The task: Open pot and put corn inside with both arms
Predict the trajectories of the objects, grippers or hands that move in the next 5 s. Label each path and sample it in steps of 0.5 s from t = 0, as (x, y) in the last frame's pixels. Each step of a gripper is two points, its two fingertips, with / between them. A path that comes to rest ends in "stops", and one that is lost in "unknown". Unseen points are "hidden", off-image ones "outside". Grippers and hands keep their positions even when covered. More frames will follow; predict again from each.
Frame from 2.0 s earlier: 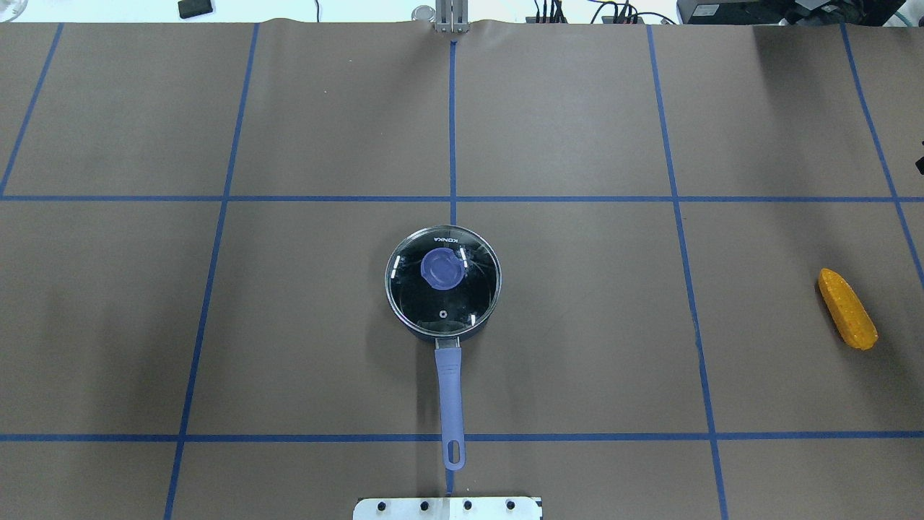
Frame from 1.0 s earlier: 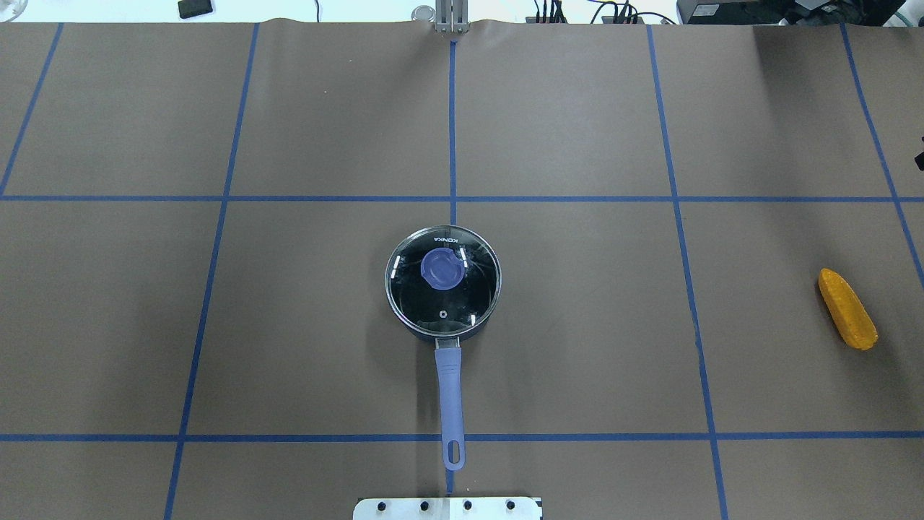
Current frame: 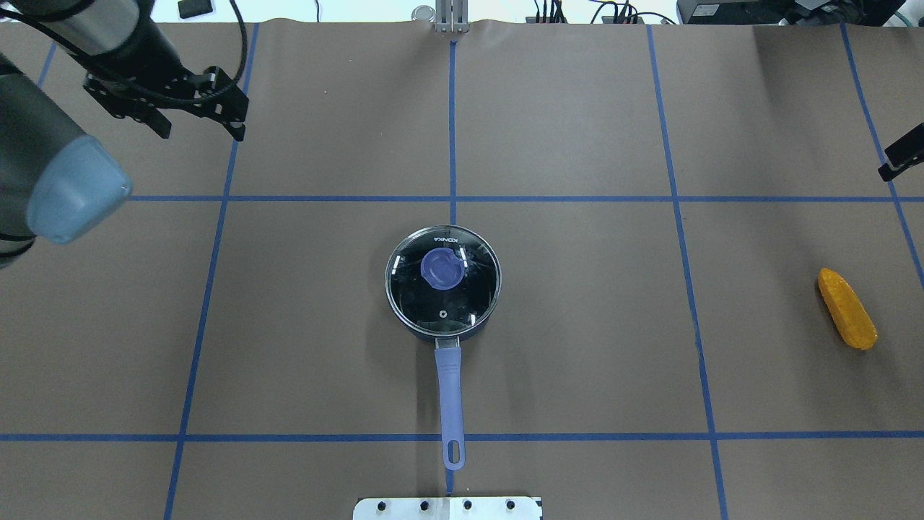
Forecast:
glass lid with blue knob: (443, 280) (443, 280) (443, 280) (443, 280) (443, 280) (443, 280) (443, 280) (445, 280) (430, 256) (399, 219) (319, 177)
robot's left gripper: (168, 130)/(236, 133) (279, 166)/(345, 167) (351, 190)/(414, 191) (393, 217)/(453, 218) (410, 245)/(470, 247) (413, 259)/(473, 259) (418, 264)/(471, 265) (425, 265)/(466, 266) (419, 242)/(462, 242) (375, 199)/(418, 198) (286, 154)/(330, 156)
robot's right gripper: (886, 176)/outside (882, 192)/outside (876, 221)/outside (858, 233)/(909, 223) (845, 239)/(896, 228) (844, 241)/(894, 231) (843, 242)/(894, 231) (842, 244)/(893, 232) (834, 265)/(884, 250) (829, 299)/(877, 281) (837, 319)/(879, 299)

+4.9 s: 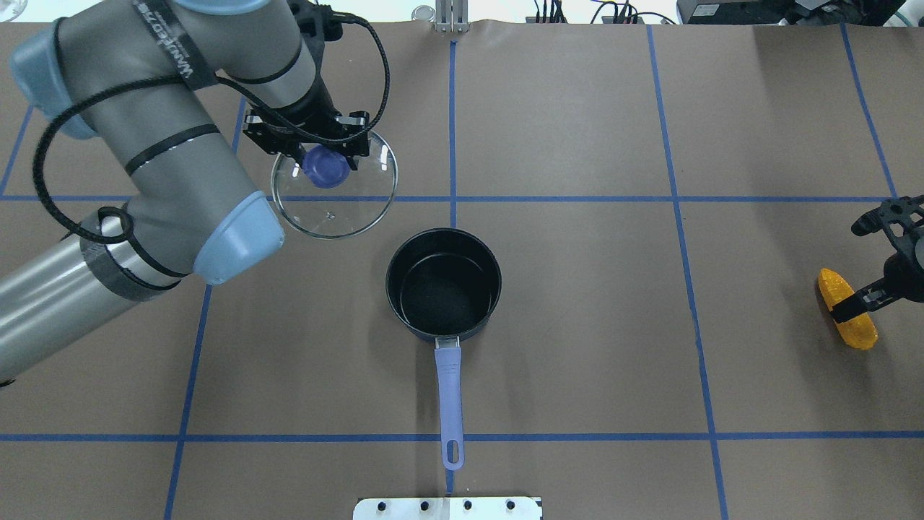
glass lid with blue knob: (335, 182) (265, 161) (252, 162) (244, 163) (237, 168) (214, 185) (189, 201) (150, 206) (152, 219) (153, 225) (158, 229)
yellow corn cob: (847, 308) (847, 308) (847, 309) (844, 313) (835, 302) (800, 262) (729, 240) (605, 259) (531, 260) (503, 265) (493, 272)
robot's left gripper: (308, 162)/(352, 163) (236, 137)/(280, 142) (220, 139)/(263, 144) (217, 141)/(261, 146) (212, 145)/(255, 150) (189, 163)/(229, 171) (164, 182)/(201, 191) (125, 185)/(161, 196) (129, 199)/(162, 209) (132, 205)/(165, 214) (132, 209)/(165, 217)
robot's right gripper: (836, 316)/(879, 297) (840, 323)/(875, 306) (837, 322)/(866, 308) (836, 322)/(856, 312) (832, 316)/(851, 306) (792, 272)/(813, 262) (718, 250)/(740, 240) (593, 268)/(617, 261) (516, 268)/(543, 264) (487, 270)/(513, 269) (479, 277)/(506, 276)

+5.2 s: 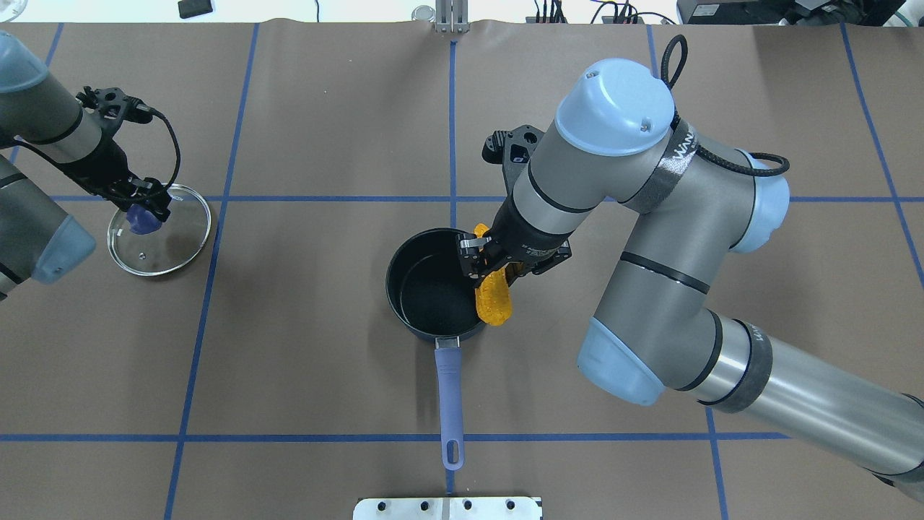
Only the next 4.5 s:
yellow corn cob: (491, 274) (473, 281) (455, 286) (438, 291) (430, 293) stops
robot's left gripper: (131, 208)/(166, 217) (129, 205)/(169, 216) (118, 190)/(165, 203) (89, 161)/(138, 170) (34, 128)/(86, 136) outside outside outside outside outside
robot's right gripper: (476, 281)/(503, 280) (457, 285)/(483, 285) (435, 272)/(460, 271) (425, 267)/(478, 263) (510, 172)/(567, 174) (639, 137)/(696, 134) (737, 125)/(799, 117) (837, 106)/(903, 98) (914, 130)/outside outside

